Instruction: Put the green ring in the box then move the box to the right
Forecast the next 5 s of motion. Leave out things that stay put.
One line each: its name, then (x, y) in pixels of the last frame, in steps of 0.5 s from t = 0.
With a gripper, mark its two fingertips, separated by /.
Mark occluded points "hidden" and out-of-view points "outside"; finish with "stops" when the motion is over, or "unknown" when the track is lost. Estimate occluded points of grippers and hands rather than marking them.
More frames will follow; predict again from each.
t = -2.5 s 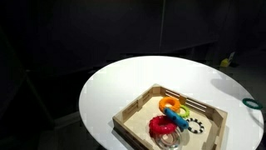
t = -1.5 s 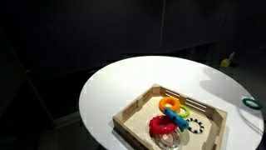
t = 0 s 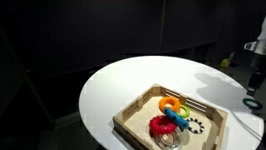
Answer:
dark green ring: (252, 104) (252, 104) (252, 104) (252, 104) (252, 104) (252, 104) (252, 104) (251, 102) (253, 95) (255, 86) (255, 81)
gripper: (256, 89)/(250, 96) (256, 91)/(250, 98) (253, 91)/(246, 98) (251, 94)/(245, 102) (252, 96)/(245, 104) (252, 97)/(246, 106) (251, 100)/(246, 106) (250, 98)/(245, 104) (250, 92)/(246, 98) (252, 81)/(248, 87) (250, 78)/(248, 85)

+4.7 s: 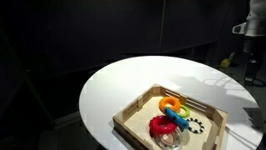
dark green ring: (256, 83) (254, 82) (251, 82) (250, 83) (245, 81) (232, 82) (216, 86) (202, 95) (197, 103) (195, 109) (193, 116)
gripper: (251, 79)/(248, 86) (250, 78)/(248, 85) (245, 79)/(244, 86) (245, 79)/(244, 86) (241, 78)/(240, 85) (229, 75)/(229, 83) (212, 80)/(211, 89) (198, 90)/(196, 100) (194, 96)/(192, 107) (193, 94)/(191, 108) (195, 91)/(192, 105)

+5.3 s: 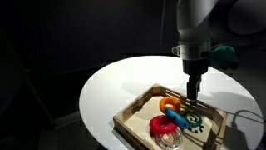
dark green ring: (192, 119) (192, 119) (192, 119) (193, 119) (194, 119) (198, 116) (206, 113) (213, 110) (218, 106) (223, 100) (228, 98)
wooden box: (173, 122) (173, 122) (173, 122) (173, 122) (174, 122) (179, 121) (187, 117) (195, 114) (202, 111) (207, 107) (213, 105)
orange ring: (170, 105) (170, 105) (170, 105) (170, 105) (171, 105) (175, 103) (183, 100) (190, 96) (196, 93) (202, 89) (208, 87)
blue ring: (176, 118) (177, 118) (177, 118) (179, 119) (180, 120) (183, 117) (191, 112) (197, 108) (203, 104) (208, 98) (213, 95)
red ring: (163, 125) (163, 125) (163, 125) (165, 127) (168, 128) (171, 124) (178, 118) (185, 114) (190, 108) (195, 102) (201, 99)
clear ring: (168, 138) (168, 139) (169, 139) (171, 140) (173, 141) (176, 138) (183, 131) (190, 125) (194, 120) (199, 113) (204, 109)
black and white striped ring: (194, 126) (194, 126) (194, 126) (196, 126) (197, 126) (201, 123) (208, 119) (216, 116) (221, 112) (226, 106) (231, 103)
lime green ring: (180, 110) (179, 114) (177, 117) (178, 117) (179, 118) (183, 114) (191, 106) (200, 102) (208, 99) (214, 94) (219, 92)
gripper: (197, 91)/(194, 104) (201, 92)/(196, 105) (201, 97)/(198, 105) (200, 100)/(199, 103) (200, 101)/(200, 102) (204, 99)/(204, 101) (213, 96)/(212, 98) (221, 94)/(220, 95) (227, 92)/(226, 93) (233, 87)/(232, 88) (240, 86)/(238, 87)

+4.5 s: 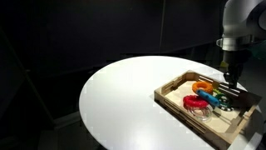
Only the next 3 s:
dark green ring: (223, 100) (228, 98) (230, 97) (229, 100) stops
wooden box: (208, 107) (213, 104) stops
orange ring: (202, 88) (208, 87) (210, 85) (209, 88) stops
blue ring: (208, 98) (213, 95) stops
red ring: (196, 102) (201, 99) stops
clear ring: (199, 112) (204, 109) stops
black and white striped ring: (226, 105) (231, 103) (233, 102) (231, 105) stops
lime green ring: (214, 93) (219, 92) (222, 91) (219, 94) stops
gripper: (233, 87)/(232, 88) (240, 86)/(239, 87) (242, 85)/(241, 86) (243, 81)/(237, 86) (237, 72)/(228, 80) (234, 68)/(226, 75) (245, 60)/(238, 66)

